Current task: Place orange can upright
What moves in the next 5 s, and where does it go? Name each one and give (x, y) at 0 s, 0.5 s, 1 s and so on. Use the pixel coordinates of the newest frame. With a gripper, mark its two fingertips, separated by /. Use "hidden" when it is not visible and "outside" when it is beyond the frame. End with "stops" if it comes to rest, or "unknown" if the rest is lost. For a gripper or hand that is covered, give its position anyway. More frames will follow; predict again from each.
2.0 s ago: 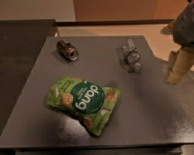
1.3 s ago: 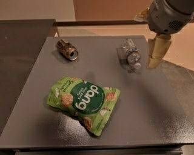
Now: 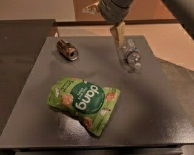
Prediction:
robot gripper: (83, 11)/(118, 48) (75, 18)/(115, 44) (68, 25)/(111, 41) (67, 28)/(111, 40) (65, 29)/(109, 39) (61, 36)/(104, 38) (59, 42)/(101, 40) (57, 47)/(97, 42) (55, 50)/(94, 44) (53, 54)/(91, 45) (58, 57)/(85, 48)

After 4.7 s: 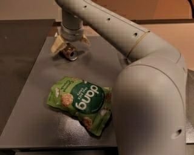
orange can: (67, 50) (68, 50) (67, 48) (66, 44) (63, 38) (61, 36) (60, 35) (62, 34) (65, 33) (68, 32) (73, 30)
robot gripper: (52, 55)/(89, 45) (61, 58)/(83, 49) (64, 56)/(80, 48) (62, 51)/(79, 45) (56, 43)/(75, 42) (51, 38)/(70, 42) (49, 36)/(68, 43) (50, 35)/(68, 44) (54, 34)/(69, 43) (57, 32)/(70, 43) (63, 29)/(72, 40)

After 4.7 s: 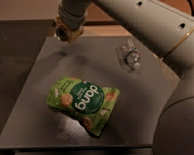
orange can: (69, 32) (75, 29) (78, 25) (75, 24) (71, 24) (63, 27) (55, 30) (52, 31) (48, 32) (44, 34) (41, 38)
robot gripper: (58, 32)/(70, 43) (66, 27)/(72, 38) (69, 22)/(72, 32) (65, 20)/(66, 28) (61, 17)/(60, 25) (53, 18)/(51, 24) (45, 21)/(43, 26) (42, 22)/(39, 27) (38, 23)/(35, 28) (35, 26)/(31, 30) (32, 30)/(28, 34)

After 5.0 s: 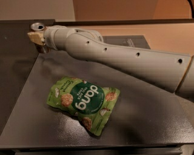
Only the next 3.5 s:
orange can: (41, 38) (43, 45) (45, 49) (46, 52) (47, 55) (47, 55) stops
robot gripper: (32, 30)/(28, 34) (35, 36)/(32, 41) (37, 41)/(34, 46) (38, 44)/(35, 49) (39, 47)/(36, 53) (39, 47)/(35, 53) (38, 48)/(34, 54) (40, 43)/(28, 62)

